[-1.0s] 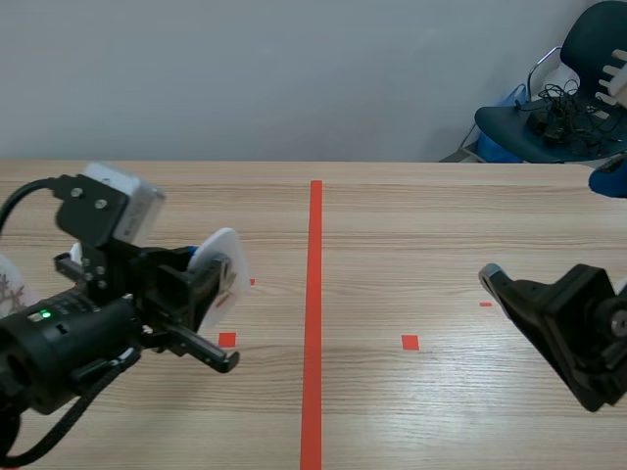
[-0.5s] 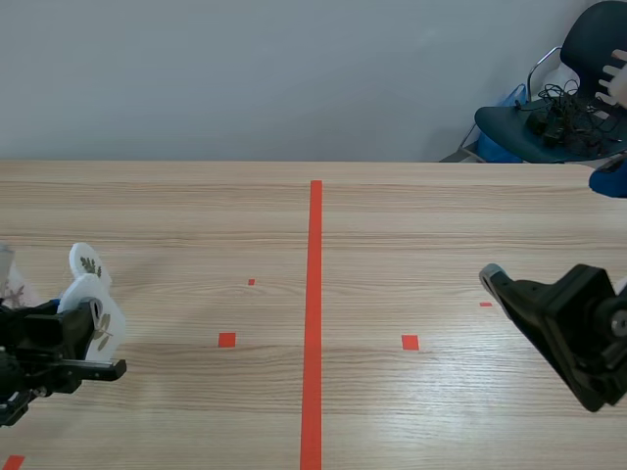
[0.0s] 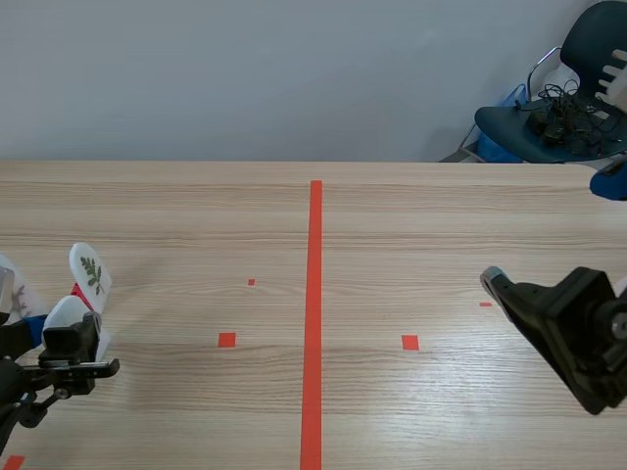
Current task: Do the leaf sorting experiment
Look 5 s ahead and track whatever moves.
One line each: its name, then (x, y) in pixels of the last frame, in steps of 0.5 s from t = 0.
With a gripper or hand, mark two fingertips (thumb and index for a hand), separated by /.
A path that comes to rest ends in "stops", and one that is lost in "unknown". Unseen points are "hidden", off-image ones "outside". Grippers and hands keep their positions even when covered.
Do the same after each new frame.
white card with narrow leaf: hidden hidden hidden hidden (273, 360) (310, 336) (308, 336) (308, 336) (308, 336) (308, 336) (311, 331)
human hand: outside outside outside outside (245, 352)/(297, 330) (286, 343)/(361, 334) outside outside outside outside outside
robot's left gripper: (61, 323)/(95, 321) (10, 202)/(72, 207) (79, 257)/(162, 306) (73, 252)/(157, 301) (52, 239)/(134, 284) stops
robot's right gripper: (501, 260)/(605, 178) (501, 260)/(606, 178) (499, 270)/(602, 188) (513, 217)/outside (520, 234)/outside (547, 209)/outside (579, 201)/outside (489, 240)/(591, 206) (333, 336)/(395, 273) (301, 360)/(334, 325) (317, 338)/(322, 333)

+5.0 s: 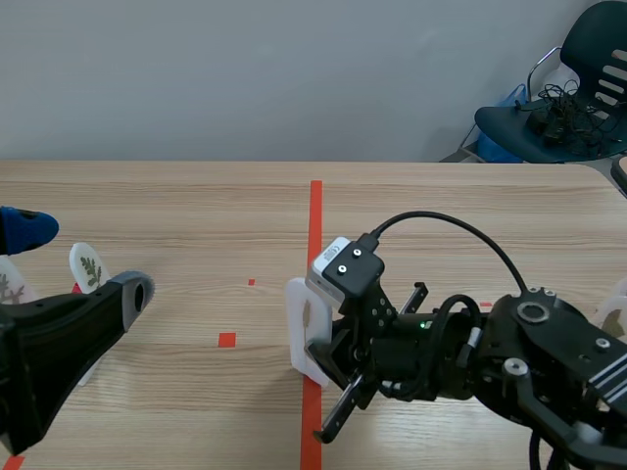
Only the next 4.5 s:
white card with narrow leaf: (311, 331) (429, 257) (503, 290) (563, 316) (570, 317) (576, 318) (582, 319) stops
robot's right gripper: (317, 338)/(322, 333) (425, 266)/(431, 263) (559, 305)/(567, 305) (564, 322)/(571, 323) (572, 310)/(618, 312) (592, 159)/outside (495, 201)/(564, 153) (504, 198)/(574, 144) (526, 281)/(590, 231) (489, 320)/(562, 239)

